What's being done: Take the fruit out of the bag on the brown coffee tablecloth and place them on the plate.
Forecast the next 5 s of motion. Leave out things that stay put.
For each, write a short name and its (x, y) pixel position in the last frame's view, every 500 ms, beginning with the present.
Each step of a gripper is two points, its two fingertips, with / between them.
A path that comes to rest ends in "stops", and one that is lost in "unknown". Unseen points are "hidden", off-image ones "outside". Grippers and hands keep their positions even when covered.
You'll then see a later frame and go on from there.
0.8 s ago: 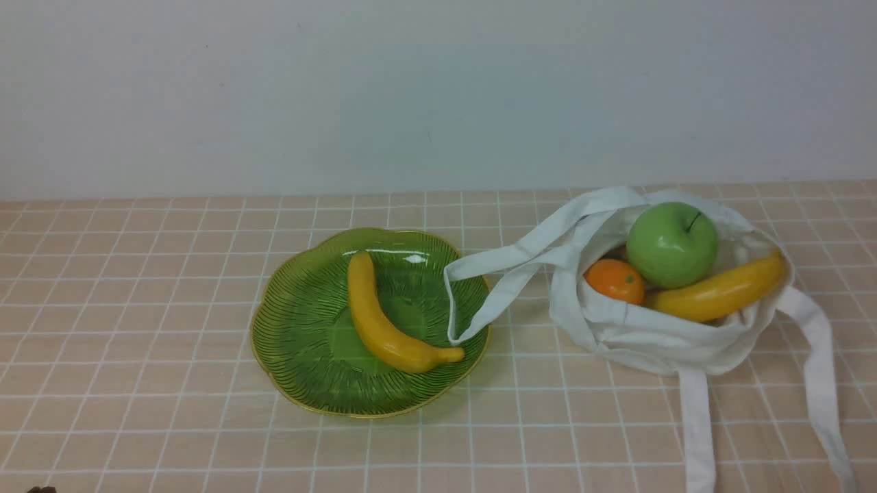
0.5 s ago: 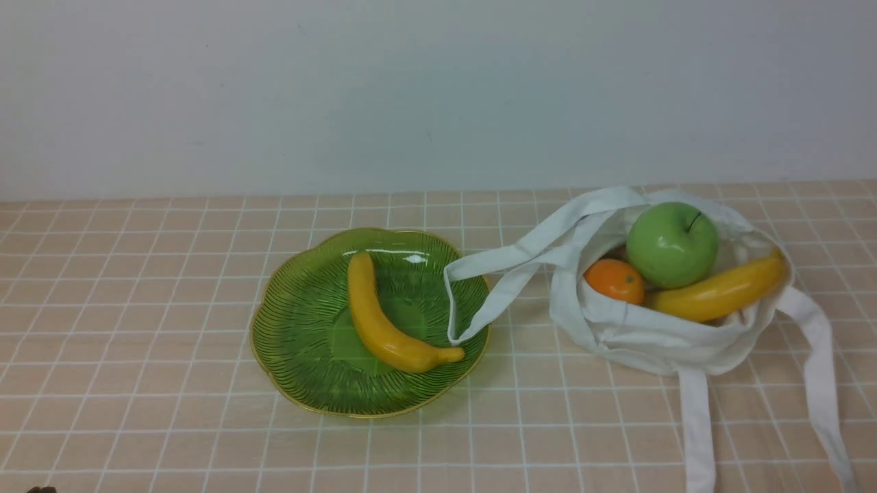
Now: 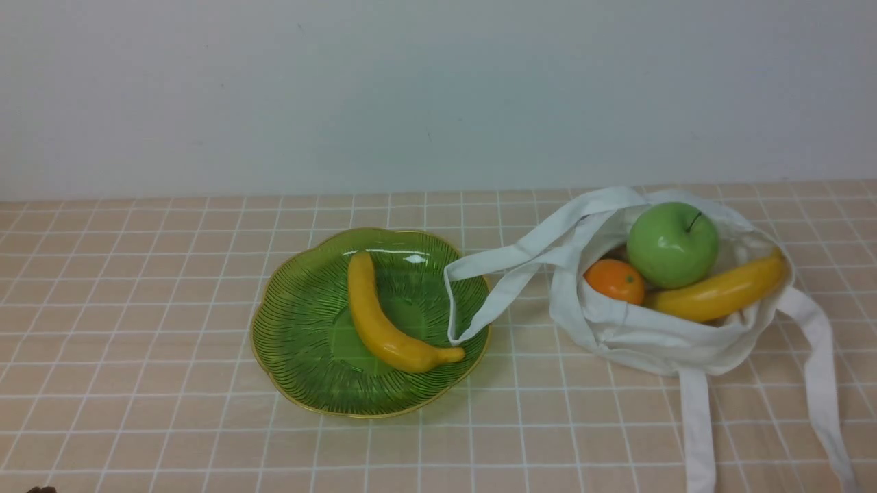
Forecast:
green apple: (673, 245) (673, 245) (673, 245) (673, 245) (673, 245) (670, 245) (663, 246) (662, 245) (662, 245) (650, 235) (643, 241)
white cloth bag: (669, 283) (669, 283) (669, 283) (669, 283) (669, 283) (669, 283) (666, 282) (665, 278) (665, 278) (656, 269) (650, 263)
small orange: (614, 283) (614, 283) (614, 283) (614, 283) (614, 283) (614, 283) (612, 281) (612, 277) (612, 277) (606, 268) (602, 262)
yellow banana: (721, 292) (721, 292) (721, 292) (721, 292) (721, 292) (721, 292) (719, 292) (721, 286) (721, 286) (712, 276) (704, 273)
robot's right gripper: outside outside outside outside (754, 207)/(791, 211) (653, 244)/(720, 246) (652, 247)/(702, 254) (691, 207)/(692, 207) (676, 213)/(705, 215) (632, 219)/(693, 232) (632, 235)/(671, 243)

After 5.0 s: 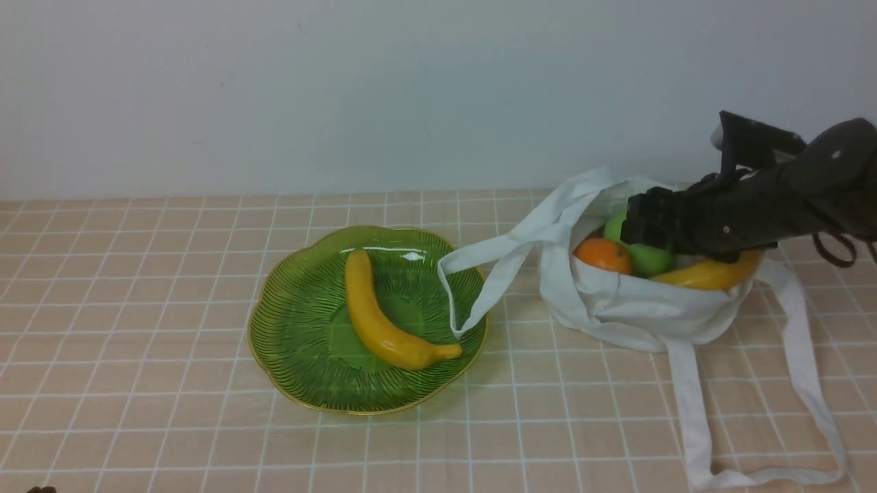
green apple: (643, 241) (660, 164) (408, 219) (366, 269) (324, 318) (325, 355) (362, 367) (351, 357) stops
robot's right gripper: (632, 235)/(671, 243) (656, 154)/(700, 159) (403, 231)/(444, 210) (315, 329)/(355, 309) (348, 269)/(404, 249) outside outside outside outside outside outside

